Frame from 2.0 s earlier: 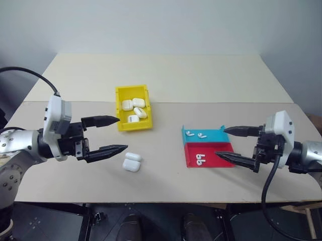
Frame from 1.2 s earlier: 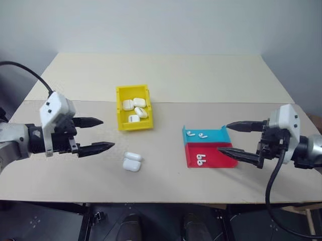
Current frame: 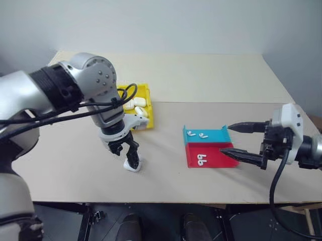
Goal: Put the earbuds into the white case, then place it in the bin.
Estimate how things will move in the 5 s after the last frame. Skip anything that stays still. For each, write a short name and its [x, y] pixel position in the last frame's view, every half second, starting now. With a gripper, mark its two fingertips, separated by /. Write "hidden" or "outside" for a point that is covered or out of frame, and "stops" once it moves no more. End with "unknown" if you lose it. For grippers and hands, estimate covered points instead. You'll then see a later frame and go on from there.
white earbud case: [132, 163] [132, 163] [132, 163] [130, 161] [129, 160] [135, 160] [132, 161] [131, 160] [132, 158] [131, 126] [140, 92]
left gripper: [130, 160]/[136, 169] [130, 158]/[135, 167] [128, 156]/[140, 167] [124, 157]/[136, 167] [125, 158]/[134, 170] [133, 155]/[146, 163] [128, 155]/[140, 164] [126, 158]/[136, 169] [126, 157]/[138, 166] [131, 126]/[143, 132] [144, 86]/[154, 101]

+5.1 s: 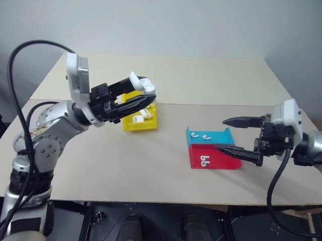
white earbud case: [143, 86] [146, 121] [157, 132] [175, 134] [181, 137] [183, 138] [182, 138] [180, 136] [179, 131] [181, 126] [183, 124]
white earbud: [203, 158] [203, 158] [203, 158] [203, 158] [203, 158] [203, 157] [202, 156] [203, 149] [206, 124] [204, 100] [186, 112]
left gripper: [147, 78]/[156, 95] [160, 110]/[153, 141] [169, 123]/[163, 150] [185, 124]/[183, 151] [190, 127]/[188, 154] [192, 128]/[190, 156] [191, 128]/[189, 156] [189, 127]/[187, 154] [189, 123]/[187, 149] [190, 118]/[189, 143] [191, 116]/[190, 142]
right gripper: [222, 122]/[215, 146] [217, 120]/[210, 144] [215, 132]/[211, 156] [209, 143]/[208, 156] [203, 147]/[202, 158] [203, 151]/[201, 159] [203, 154]/[201, 160] [202, 146]/[201, 151] [204, 121]/[201, 126] [202, 96]/[198, 104] [186, 106]/[181, 115]

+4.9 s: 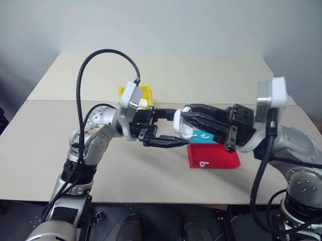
white earbud case: [183, 125] [181, 124] [175, 120] [173, 121] [173, 123] [174, 122] [175, 118] [176, 114] [183, 109] [183, 109] [180, 106]
white earbud: [187, 110] [185, 118] [179, 115] [177, 116] [177, 117] [178, 116] [179, 113] [180, 109] [187, 104] [187, 105] [184, 101]
white earbud: [205, 137] hidden [204, 137] [202, 135] [202, 135] [202, 131] [209, 112] [216, 93] [196, 98] [187, 110] [185, 111]
left gripper: [191, 116]/[191, 142] [190, 115]/[188, 141] [184, 112]/[182, 137] [182, 113]/[180, 138] [181, 114]/[180, 139] [183, 114]/[182, 138] [184, 110]/[183, 135] [185, 107]/[183, 131] [191, 102]/[191, 125] [191, 102]/[190, 125] [188, 99]/[188, 120]
right gripper: [185, 106]/[181, 114] [187, 106]/[181, 120] [218, 93]/[213, 107] [203, 119]/[205, 130] [200, 128]/[204, 138] [201, 127]/[202, 134] [209, 107]/[207, 115] [216, 88]/[211, 95] [195, 94]/[190, 102] [186, 105]/[181, 115] [185, 101]/[177, 127]

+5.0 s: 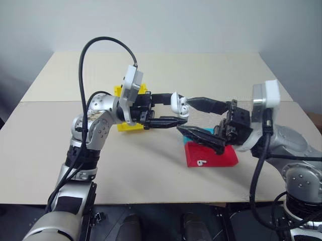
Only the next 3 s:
white earbud case: [180, 106] [183, 108] [187, 110] [187, 110] [183, 105] [145, 83] [137, 104]
white earbud: [184, 101] [187, 104] [191, 106] [192, 107] hidden hidden hidden
white earbud: [185, 111] [188, 113] [192, 115] [193, 115] hidden hidden hidden
left gripper: [188, 99]/[188, 120] [191, 101]/[191, 123] [194, 103]/[194, 125] [192, 102]/[193, 123] [185, 96]/[189, 117] [139, 78]/[155, 86] [128, 95]/[143, 95]
right gripper: [185, 101]/[177, 127] [178, 98]/[172, 115] [170, 95]/[168, 102] [173, 100]/[172, 104] [194, 98]/[193, 100] [208, 102]/[207, 105] [205, 101]/[205, 104]

